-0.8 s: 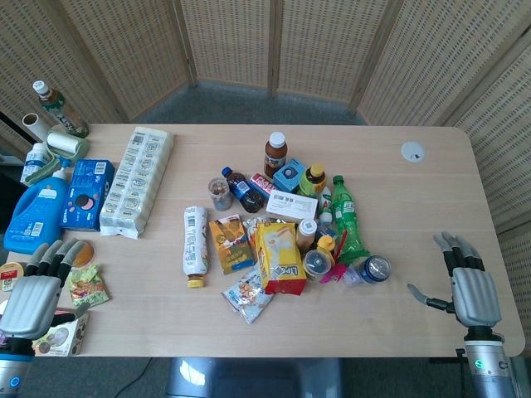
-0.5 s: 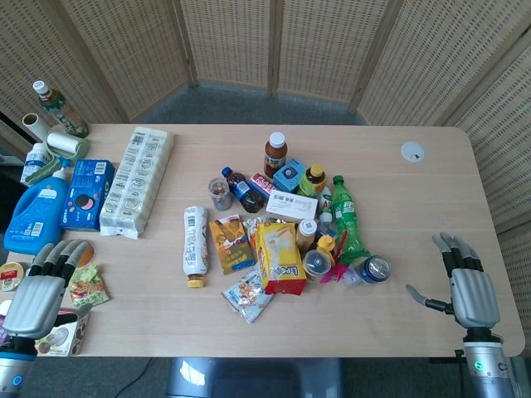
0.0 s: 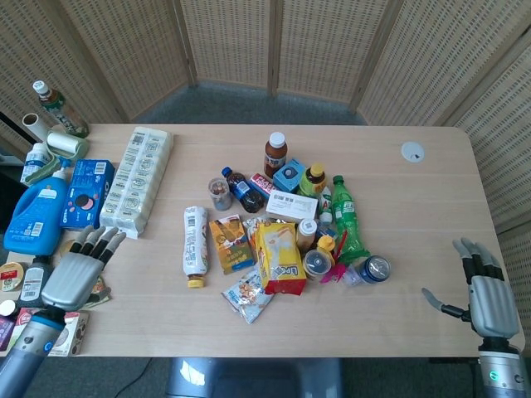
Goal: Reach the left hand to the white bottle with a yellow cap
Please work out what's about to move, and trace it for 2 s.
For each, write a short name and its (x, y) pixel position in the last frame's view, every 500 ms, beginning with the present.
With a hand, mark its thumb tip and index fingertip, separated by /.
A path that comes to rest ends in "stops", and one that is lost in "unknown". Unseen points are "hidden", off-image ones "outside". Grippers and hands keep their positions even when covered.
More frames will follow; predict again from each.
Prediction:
white bottle with yellow cap: (195, 246) (195, 246) (201, 245) (206, 245) (202, 250)
left robot hand: (109, 289)/(125, 234) (152, 267)/(176, 221) (179, 261)/(197, 227) (200, 257)/(213, 233) (198, 262)/(212, 238)
right robot hand: (422, 289)/(454, 241) (441, 293)/(476, 247) (447, 294)/(484, 249) stops

